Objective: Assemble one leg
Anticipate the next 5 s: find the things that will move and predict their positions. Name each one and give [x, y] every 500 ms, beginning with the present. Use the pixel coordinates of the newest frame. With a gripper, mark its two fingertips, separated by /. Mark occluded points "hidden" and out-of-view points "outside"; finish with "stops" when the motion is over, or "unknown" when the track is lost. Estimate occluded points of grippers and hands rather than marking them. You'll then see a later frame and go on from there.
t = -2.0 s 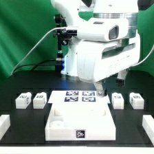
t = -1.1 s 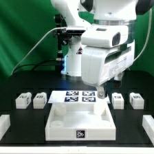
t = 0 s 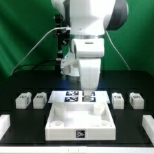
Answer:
white square tabletop: [80, 122] [80, 122] [80, 121] [81, 120] [82, 121] [101, 128] [116, 133] [119, 133] stops
gripper: [88, 99]/[86, 91] [77, 111]/[77, 102] [77, 109]/[77, 104] [77, 107]/[77, 106] [77, 107]/[77, 106] [92, 112]/[92, 111] [105, 118]/[105, 117] [108, 119]/[108, 118] [108, 122]/[107, 115] [109, 125]/[107, 112] [108, 125]/[106, 112]

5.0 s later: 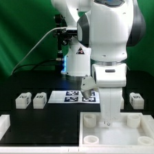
gripper: [108, 125]/[106, 112] [113, 109]/[115, 99] [113, 104]/[129, 97] [123, 101]/[145, 97] [126, 101]/[149, 99] [129, 95]/[151, 94] [129, 96]/[151, 96] [133, 99]/[153, 99] [129, 101]/[150, 101] [135, 101]/[144, 101] [135, 101]/[144, 101]

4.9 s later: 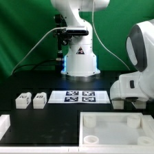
white table leg with tags: [138, 101] [138, 98] [139, 78] [141, 70] [143, 75] [146, 89] [147, 102] [146, 114] [146, 122] [147, 125] [147, 126]
gripper: [135, 101]/[144, 101] [135, 97]/[144, 97] [134, 75]/[145, 74] [131, 70]/[143, 67] [129, 64]/[143, 62] [137, 79]/[151, 77] [138, 97]/[153, 95] [140, 105]/outside [137, 115]/[151, 113] [139, 120]/[153, 118] [132, 121]/outside

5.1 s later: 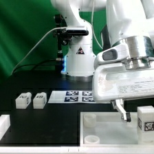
gripper: [131, 121]/outside [130, 121]/outside [129, 117]/outside [133, 112]/outside [134, 119]/outside [131, 120]/outside [138, 118]/[153, 118] [141, 117]/[151, 121] [146, 116]/[150, 123] [143, 114]/[153, 126] [134, 116]/outside

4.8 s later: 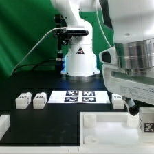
gripper: [137, 115]/outside [134, 117]/outside [143, 117]/outside [144, 117]/outside [152, 115]/outside [142, 113]/outside [135, 116]/outside [134, 120]/outside [140, 119]/[153, 123] [147, 118]/[152, 124] [145, 115]/outside

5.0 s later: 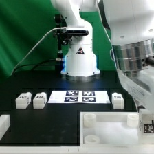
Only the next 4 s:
white square tabletop: [119, 133] [119, 133] [119, 133] [119, 133] [120, 133] [119, 131] [116, 132] stops
white table leg with tags: [148, 128] [148, 128] [149, 128] [147, 128] [148, 128] [147, 128] [143, 128] [142, 128] [142, 128]
gripper: [145, 115]/outside [136, 118]/outside [136, 124]/outside [141, 124]/outside [147, 123]/outside [151, 123]/[150, 130] [147, 123]/[143, 129] [152, 114]/[146, 126] [153, 110]/[148, 123]

